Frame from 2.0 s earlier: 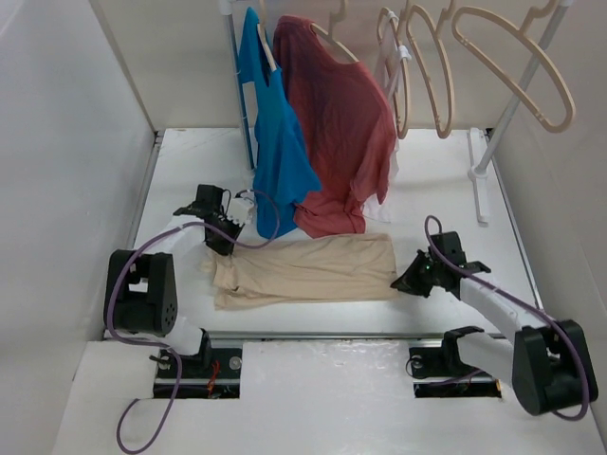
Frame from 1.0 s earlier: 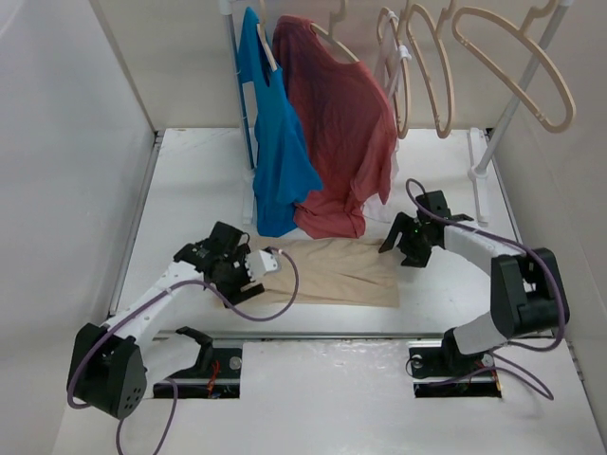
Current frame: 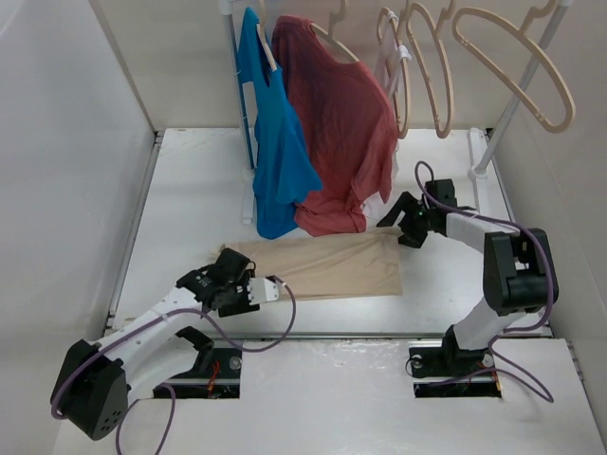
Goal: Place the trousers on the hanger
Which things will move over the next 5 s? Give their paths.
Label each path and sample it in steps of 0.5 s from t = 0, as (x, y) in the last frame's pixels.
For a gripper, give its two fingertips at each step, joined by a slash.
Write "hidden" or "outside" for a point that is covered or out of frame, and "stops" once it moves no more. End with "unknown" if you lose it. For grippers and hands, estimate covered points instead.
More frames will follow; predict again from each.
robot's left gripper: (232, 288)/(234, 304) (233, 267)/(242, 293) (287, 226)/(291, 242) (257, 254)/(267, 276) (261, 260)/(262, 262) (222, 280)/(223, 282) (199, 279)/(197, 312) (208, 236)/(218, 268) (229, 251)/(245, 276) stops
robot's right gripper: (379, 226)/(396, 241) (393, 256)/(415, 273) (393, 276)/(411, 291) (388, 276)/(407, 292) (389, 277)/(404, 289) (398, 284)/(398, 284) (401, 281)/(402, 281) (408, 241)/(432, 261) (488, 154)/(523, 172) (507, 46)/(551, 64) (548, 56)/(594, 74)

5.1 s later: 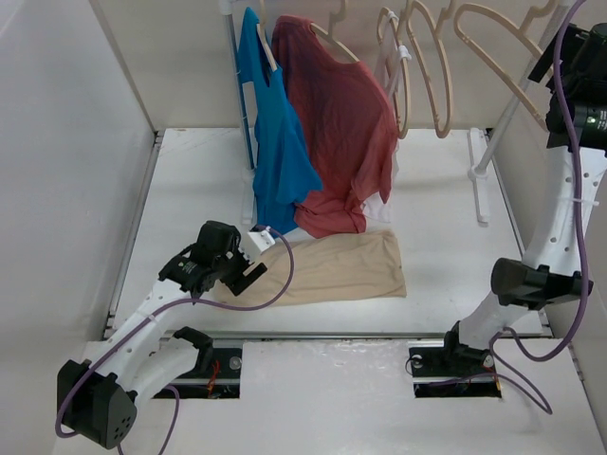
beige plastic hanger: (515, 64) (508, 59) (521, 55) (522, 61) (472, 138) (401, 233) (333, 256) (317, 262) (316, 263) (319, 262) (314, 261)
robot's left gripper: (231, 254)/(248, 278) (230, 257)/(248, 281) (230, 257)/(248, 281) (230, 257)/(248, 281) (225, 252)/(246, 274) (237, 224)/(260, 245) (249, 226)/(271, 245) (277, 233)/(296, 258) (270, 225)/(295, 241) (282, 241)/(284, 242) (268, 238)/(270, 238)
robot's right gripper: (554, 61)/(600, 79) (527, 84)/(556, 91) (523, 95)/(527, 96) (521, 80)/(524, 80) (474, 156)/(476, 157) (409, 258)/(410, 259) (341, 302)/(343, 301) (320, 307)/(322, 306) (321, 305)/(323, 304) (316, 306)/(327, 303) (317, 290)/(351, 281)

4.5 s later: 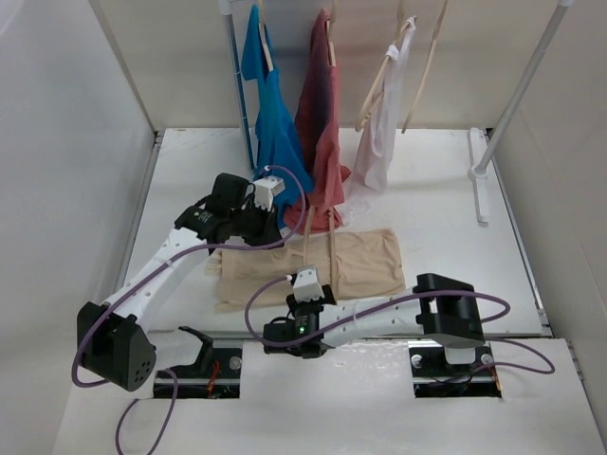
beige trousers: (311, 270) (311, 270) (311, 270) (309, 269) (282, 272) stops
beige plastic hanger: (320, 262) (313, 260) (310, 261) (311, 263) (306, 264) stops
robot's left gripper: (281, 241)/(284, 243) (266, 237)/(269, 237) (267, 238)/(269, 238) (268, 240)/(270, 241) (268, 240)/(271, 240) (267, 239)/(269, 239) (265, 238)/(268, 238) (268, 238)/(270, 239) (279, 241)/(281, 241) (281, 239)/(283, 239) (282, 236)/(284, 237)
robot's right gripper: (312, 308)/(333, 303) (329, 270)/(363, 267) (388, 250)/(417, 262) (386, 262)/(386, 262) (288, 252)/(288, 252) (291, 262)/(299, 261) (301, 250)/(309, 248) (308, 263)/(308, 263) (297, 257)/(297, 257) (300, 253)/(318, 249) (286, 266)/(302, 263)

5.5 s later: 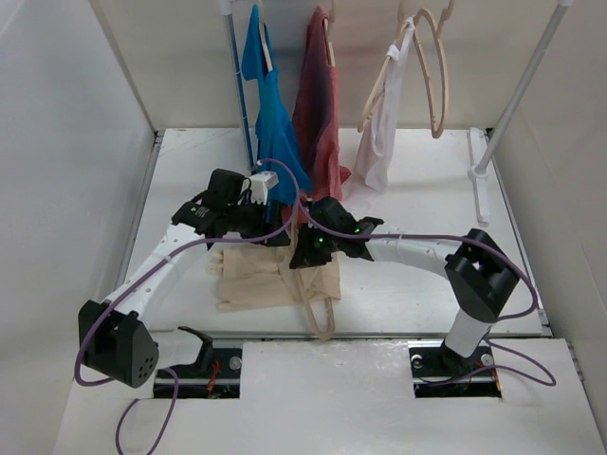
beige trousers: (280, 271) (284, 269) (288, 270) (289, 270) (289, 270) (290, 269) (293, 267) (302, 276) (322, 277) (369, 263) (407, 235)
beige plastic hanger: (307, 264) (326, 261) (333, 261) (336, 261) (337, 261) (342, 261) (352, 261) (367, 267) (378, 269) (407, 237) (437, 212)
robot's left gripper: (276, 238)/(290, 241) (256, 222)/(267, 239) (290, 249)/(284, 284) (312, 262)/(296, 288) (314, 256)/(298, 283) (309, 265)/(300, 277) (303, 250)/(302, 253) (285, 258)/(284, 260) (279, 258)/(279, 261) (283, 252)/(272, 284) (289, 242)/(283, 277)
robot's right gripper: (291, 266)/(295, 266) (319, 259)/(322, 260) (326, 260)/(328, 261) (329, 258)/(331, 259) (330, 259)/(332, 260) (332, 259)/(334, 260) (352, 259)/(354, 260) (373, 265)/(374, 266) (387, 268)/(388, 269) (408, 230)/(409, 231) (443, 206)/(446, 206)

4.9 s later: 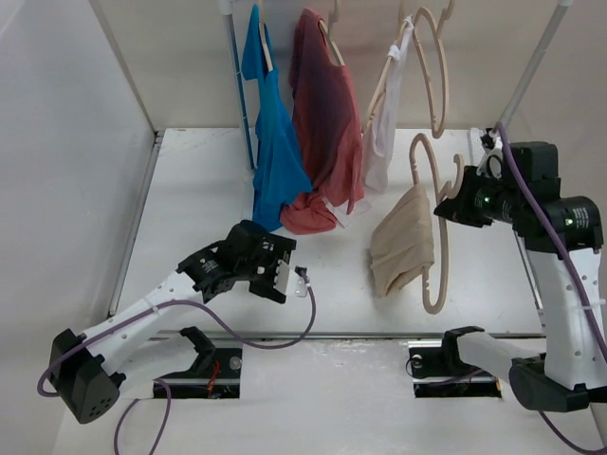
beige trousers: (402, 241) (430, 208) (442, 175) (443, 189) (437, 193) (437, 192) (438, 201) (444, 196) (444, 184) (463, 153) (460, 123)
beige plastic hanger: (433, 218) (456, 183) (471, 148) (468, 161) (466, 166) (466, 166) (469, 173) (471, 171) (472, 157) (489, 113) (497, 84)
robot's left gripper: (286, 245)/(280, 280) (298, 237)/(297, 274) (311, 231)/(317, 264) (446, 184)/(448, 219) (472, 207)/(479, 234) (471, 222)/(474, 226) (469, 230)/(471, 234) (464, 235)/(466, 240) (467, 218)/(468, 235) (411, 187)/(418, 218) (330, 173)/(344, 203)
robot's right gripper: (437, 209)/(439, 210) (470, 181)/(472, 181) (476, 130)/(479, 130) (473, 146)/(475, 147) (467, 152)/(469, 152) (468, 151)/(470, 152) (464, 162)/(471, 165) (452, 189)/(454, 190) (457, 177)/(459, 177) (476, 130)/(478, 130) (492, 96)/(494, 96)

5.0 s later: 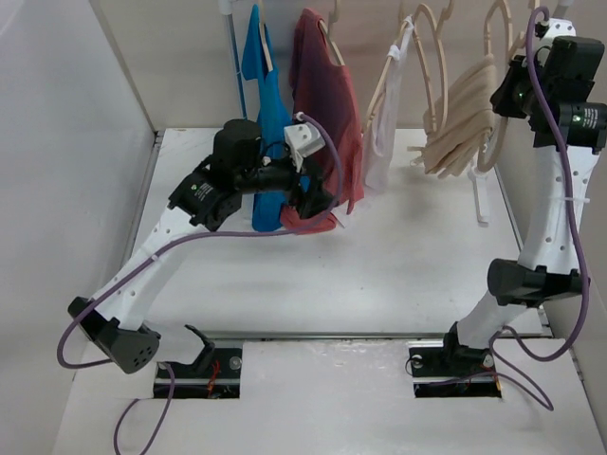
beige trousers: (460, 120) (461, 81) (458, 79) (449, 71) (450, 67) (451, 79) (458, 110) (459, 118) (451, 107) (457, 107) (463, 107)
beige plastic hanger: (498, 82) (493, 59) (483, 53) (480, 47) (476, 45) (477, 50) (484, 59) (486, 64) (479, 62) (483, 62) (487, 62)
robot's left gripper: (326, 172)/(340, 201) (292, 156)/(311, 175) (279, 152)/(298, 165) (280, 151)/(299, 165) (281, 151)/(299, 165) (282, 152)/(300, 166) (280, 157)/(297, 172) (275, 167)/(293, 184) (274, 171)/(292, 189) (236, 178)/(266, 191) (194, 215)/(229, 213)
robot's right gripper: (493, 95)/(495, 95) (489, 65)/(491, 65) (476, 62)/(478, 62) (477, 52)/(479, 52) (474, 51)/(475, 51) (467, 62)/(478, 64) (463, 73)/(494, 77) (467, 90)/(500, 95) (474, 91)/(512, 96) (483, 163)/(516, 181) (451, 243)/(465, 264)

